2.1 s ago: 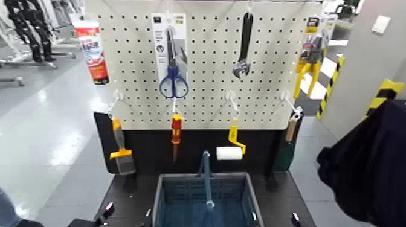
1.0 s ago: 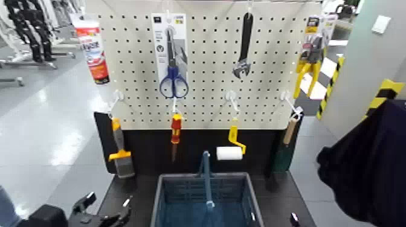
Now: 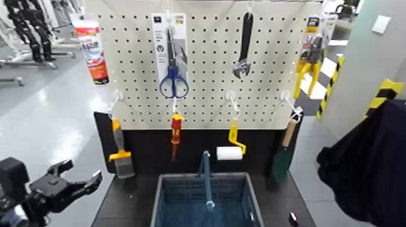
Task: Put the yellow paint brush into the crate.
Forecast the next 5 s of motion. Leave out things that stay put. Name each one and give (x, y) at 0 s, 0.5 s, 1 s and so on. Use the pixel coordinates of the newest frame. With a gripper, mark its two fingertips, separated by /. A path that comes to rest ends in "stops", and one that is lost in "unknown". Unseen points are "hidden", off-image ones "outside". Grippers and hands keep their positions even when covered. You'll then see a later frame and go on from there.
yellow paint brush: (121, 152) (121, 152) (121, 152) (121, 151) (121, 151) (121, 151) (121, 152) (121, 153) (121, 150) (126, 145) (135, 142)
robot's left gripper: (72, 163)/(100, 175) (81, 153)/(104, 166) (90, 144)/(111, 158) (100, 138)/(120, 152) (109, 134)/(128, 148) (118, 134)/(132, 144) (125, 136)/(128, 138) (126, 137)/(127, 138) (126, 135)/(128, 136) (130, 127)/(131, 128) (137, 117)/(139, 119)

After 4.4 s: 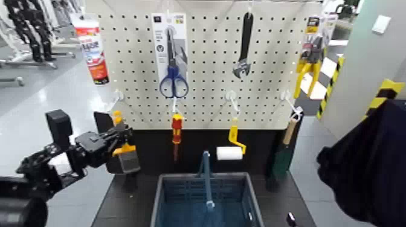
yellow paint brush: (124, 146) (133, 143) (142, 140) (152, 148) (164, 167) (179, 178) (187, 188) (187, 205) (182, 223) stops
robot's left gripper: (129, 129)/(130, 130) (135, 119)/(137, 120) (146, 117)/(148, 118) (153, 129)/(154, 130) (164, 147)/(166, 148) (180, 159)/(181, 159) (191, 172)/(192, 172) (190, 173)/(197, 176) (179, 172)/(198, 179) (162, 164)/(185, 173) (132, 170)/(163, 179)

